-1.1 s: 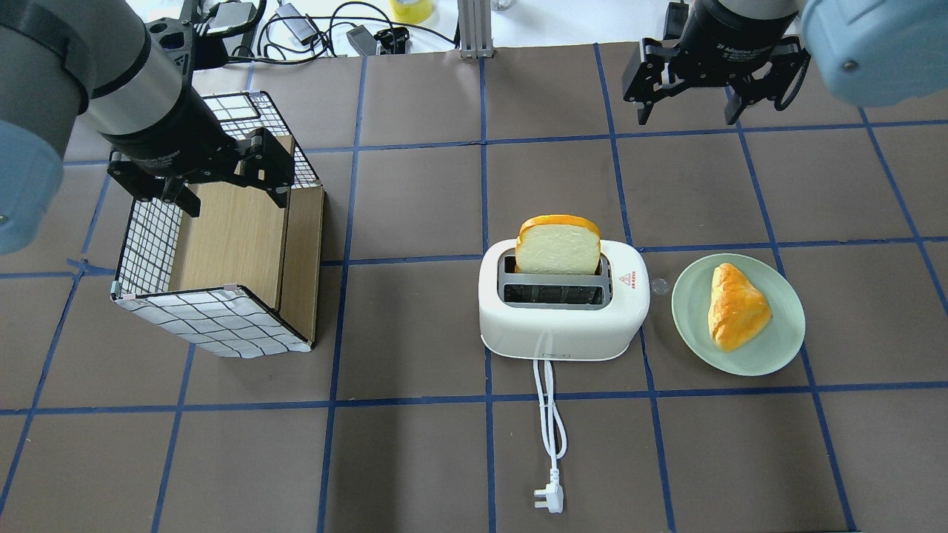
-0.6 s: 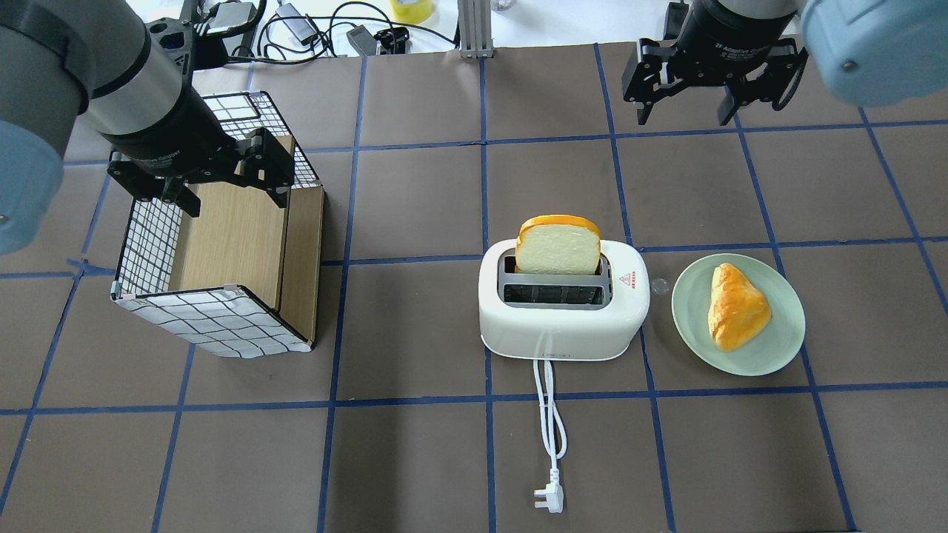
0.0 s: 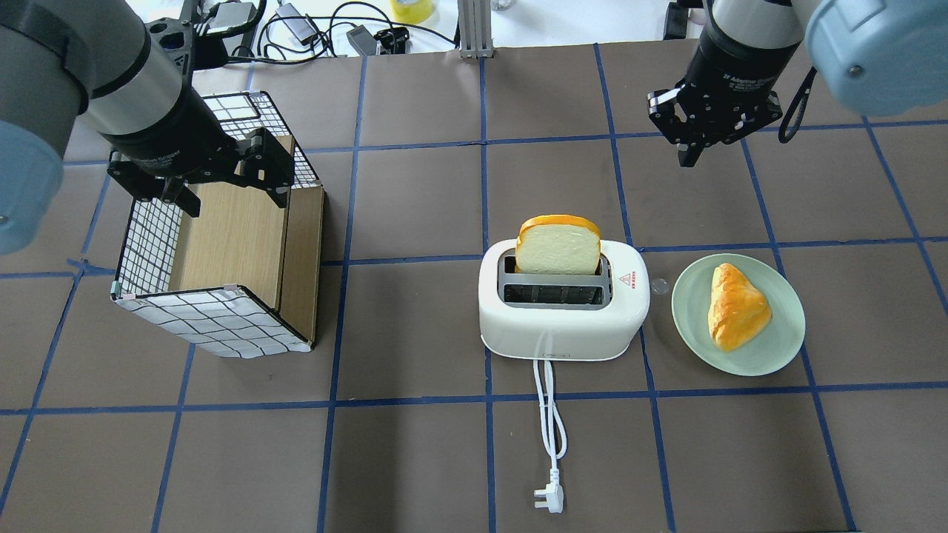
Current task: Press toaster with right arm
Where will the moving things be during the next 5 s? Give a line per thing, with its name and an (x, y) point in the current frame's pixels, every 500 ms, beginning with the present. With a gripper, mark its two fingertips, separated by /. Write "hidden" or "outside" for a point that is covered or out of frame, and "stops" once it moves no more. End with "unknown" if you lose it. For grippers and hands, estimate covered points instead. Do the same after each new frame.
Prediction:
slice of bread: (558, 252) (558, 252) (558, 252) (558, 252) (558, 254) (556, 258) (557, 265) (558, 269) (558, 272) (558, 272) (556, 263)
robot's right gripper: (682, 160)/(687, 160) (684, 233)/(684, 233) (670, 282)/(670, 282) (660, 287)/(661, 287) (658, 287)/(658, 287) (651, 287)/(651, 287) (650, 292)/(650, 292) (650, 295)/(650, 295) (650, 295)/(650, 295) (651, 293)/(651, 293) (660, 282)/(660, 282)

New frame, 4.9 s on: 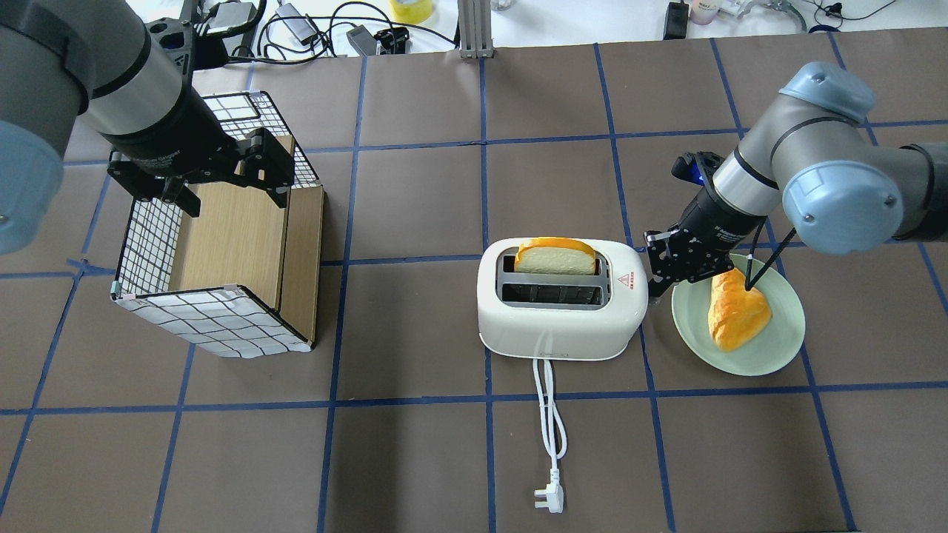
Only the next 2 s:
robot's right gripper: (653, 291)/(653, 291) (698, 223)/(701, 223) (705, 123)/(766, 121) (651, 84)/(732, 81) (614, 98)/(695, 97)

